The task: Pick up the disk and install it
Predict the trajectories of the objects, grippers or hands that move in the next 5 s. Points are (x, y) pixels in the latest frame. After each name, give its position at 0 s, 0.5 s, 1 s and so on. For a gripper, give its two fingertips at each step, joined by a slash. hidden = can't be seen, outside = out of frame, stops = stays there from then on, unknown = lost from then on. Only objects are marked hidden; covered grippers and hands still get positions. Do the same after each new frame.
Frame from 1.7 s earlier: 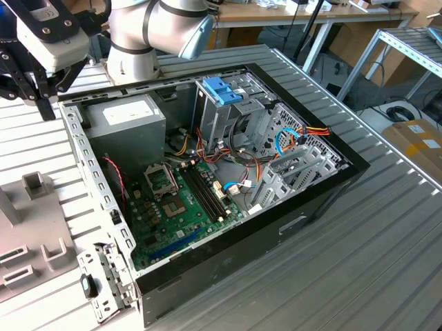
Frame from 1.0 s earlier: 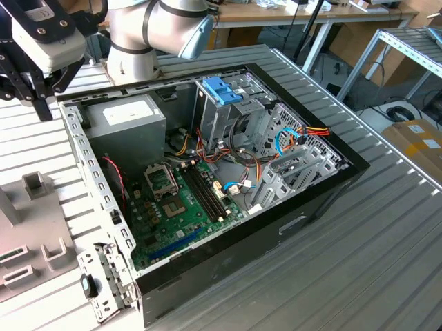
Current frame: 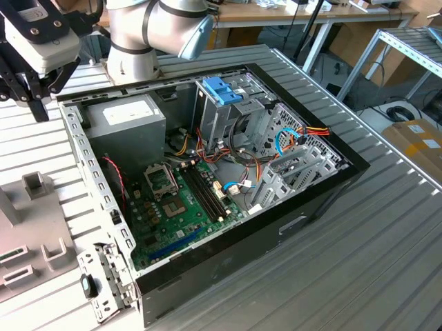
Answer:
black two-finger gripper: (39, 121)/(46, 120) (36, 122)/(43, 120) (34, 122)/(40, 121) (31, 123)/(38, 121) (29, 123)/(36, 122) (27, 124)/(34, 122) (25, 124)/(32, 123) (23, 125)/(30, 123) (20, 125)/(27, 124) (17, 126)/(24, 124) (14, 126)/(21, 125)

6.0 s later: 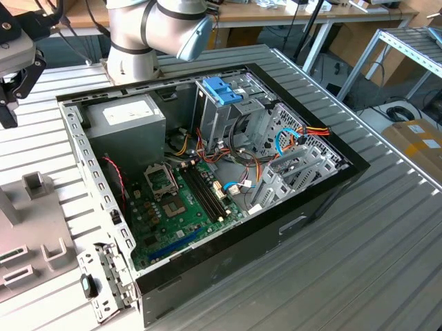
black two-finger gripper: (8, 128)/(14, 126) (6, 128)/(13, 126) (4, 128)/(11, 127) (3, 128)/(10, 127) (2, 129)/(9, 127) (1, 129)/(6, 128) (0, 130)/(3, 128) outside outside outside outside

